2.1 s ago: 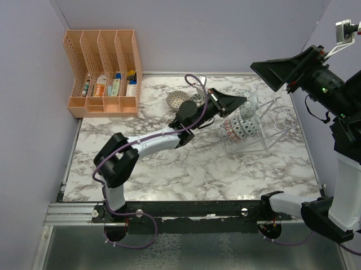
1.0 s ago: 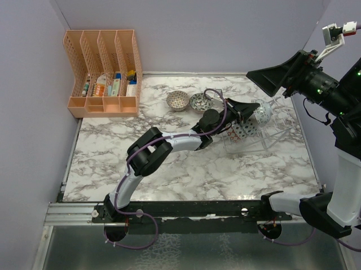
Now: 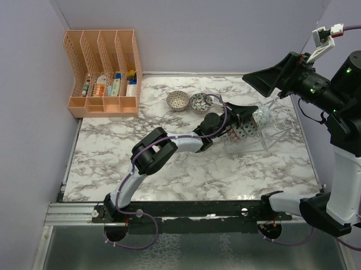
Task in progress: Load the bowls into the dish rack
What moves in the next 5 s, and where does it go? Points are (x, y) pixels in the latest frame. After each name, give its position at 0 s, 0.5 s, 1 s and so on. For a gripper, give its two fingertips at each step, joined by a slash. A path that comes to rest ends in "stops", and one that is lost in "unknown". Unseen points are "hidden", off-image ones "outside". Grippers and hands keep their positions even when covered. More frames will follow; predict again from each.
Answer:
pale green patterned bowl: (260, 116) (260, 116) (258, 118) (255, 120) stops
robot's left gripper: (256, 107)/(256, 107) (255, 107)/(255, 107) (252, 110)/(252, 110) (250, 112)/(251, 109) (250, 111)/(252, 106) (247, 113)/(251, 106) (242, 113)/(247, 106) (234, 116)/(239, 110) (225, 115)/(232, 108) (198, 95)/(211, 92) (178, 102)/(191, 105)
robot's right gripper: (244, 76)/(260, 74) (244, 76)/(259, 74) (243, 76)/(258, 74) (242, 77)/(257, 76) (242, 78)/(257, 77) (242, 79)/(258, 78) (243, 81)/(258, 79) (243, 83)/(258, 81) (243, 83)/(258, 81) (243, 79)/(257, 76) (239, 79)/(253, 76)

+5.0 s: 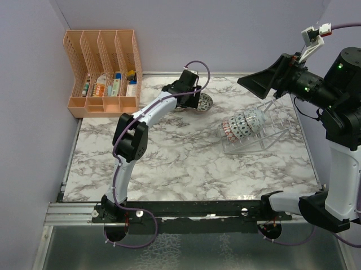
brown lattice patterned bowl: (178, 100) hidden (178, 100) hidden hidden (168, 107) (218, 103) (263, 105) (272, 107) (271, 111) (268, 110)
robot's left gripper: (180, 102)/(194, 105) (173, 107)/(183, 112) (177, 101)/(183, 106) (176, 110)/(182, 115) (178, 110)/(178, 111) (182, 112)/(182, 112) (229, 98)/(229, 98) (260, 98)/(260, 98) (268, 99)/(268, 99) (268, 102)/(268, 102) (264, 100)/(264, 100)
robot's right gripper: (239, 79)/(253, 76) (238, 80)/(252, 77) (237, 81)/(251, 78) (237, 81)/(251, 78) (242, 77)/(257, 75) (245, 77)/(261, 74) (249, 74)/(264, 71) (253, 72)/(268, 67) (250, 75)/(264, 70) (251, 78)/(266, 72) (251, 78)/(266, 73)

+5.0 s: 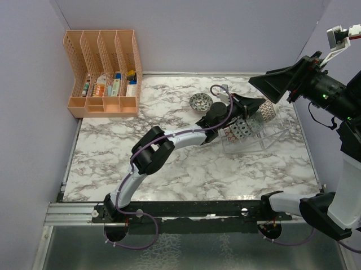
brown lattice patterned bowl: (268, 110) (268, 113) (266, 115) (265, 116) stops
robot's left gripper: (264, 100)/(264, 100) (264, 104)/(264, 104) (262, 107)/(262, 105) (259, 109)/(260, 106) (255, 109)/(257, 105) (251, 109)/(254, 103) (243, 112)/(248, 105) (212, 93)/(226, 84) (202, 97)/(217, 100) (200, 108)/(213, 117) (197, 108)/(207, 117)
robot's right gripper: (251, 78)/(266, 72) (251, 79)/(266, 74) (248, 80)/(263, 76) (246, 81)/(262, 77) (246, 82)/(262, 78) (248, 84)/(263, 80) (248, 85)/(263, 80) (246, 85)/(261, 80) (242, 82)/(257, 78) (240, 82)/(255, 78) (239, 81)/(254, 78)

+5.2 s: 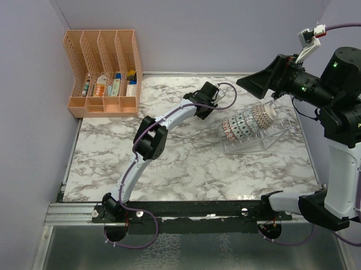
pink bowl with dark floral interior: hidden hidden (216, 99) (266, 98) (280, 103) (281, 108) (278, 112) (277, 111) (275, 112) stops
robot's left gripper: (199, 112)/(203, 116) (199, 116)/(200, 116) (225, 89)/(226, 88) (268, 90)/(268, 90) (281, 89)/(281, 89) (281, 100)/(281, 100) (277, 102)/(277, 102) (275, 101)/(275, 101) (270, 105)/(271, 104) (267, 107)/(268, 103) (263, 107)/(266, 102)
robot's right gripper: (238, 81)/(253, 78) (240, 80)/(255, 77) (247, 74)/(262, 70) (252, 74)/(266, 69) (254, 75)/(268, 69) (254, 75)/(268, 69) (251, 77)/(266, 71) (250, 77)/(265, 71) (249, 77)/(264, 72) (247, 77)/(262, 72) (246, 80)/(261, 75)

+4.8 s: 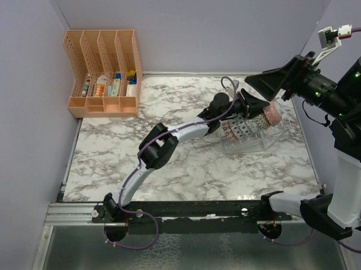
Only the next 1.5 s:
robot's left gripper: (267, 108)/(268, 103) (261, 108)/(266, 101) (248, 110)/(259, 99) (213, 90)/(232, 85)

